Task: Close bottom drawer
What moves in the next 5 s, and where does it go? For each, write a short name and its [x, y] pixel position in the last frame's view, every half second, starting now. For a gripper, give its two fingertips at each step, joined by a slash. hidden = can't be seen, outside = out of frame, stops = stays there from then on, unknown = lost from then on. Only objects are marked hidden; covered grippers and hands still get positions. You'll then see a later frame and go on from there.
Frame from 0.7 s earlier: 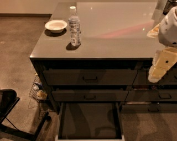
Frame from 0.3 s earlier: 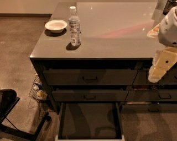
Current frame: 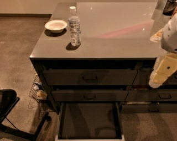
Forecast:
robot gripper: [151, 39]/[153, 86] [151, 43]/[150, 87] [147, 58]/[146, 101] [144, 80]/[142, 120] [145, 103]/[141, 140] [143, 108]/[138, 140] [138, 111]/[132, 138] [133, 116]/[128, 133] [131, 124]/[130, 127] outside outside

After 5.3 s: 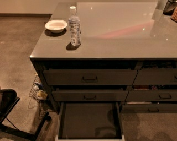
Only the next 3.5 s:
dark gray drawer: [90, 123] [90, 123] [90, 122] [90, 119] [89, 114] [89, 110] [89, 108] [89, 105]
robot gripper: outside outside outside outside outside [103, 127]/[103, 130] [98, 119]/[97, 121] [97, 115]/[96, 117]

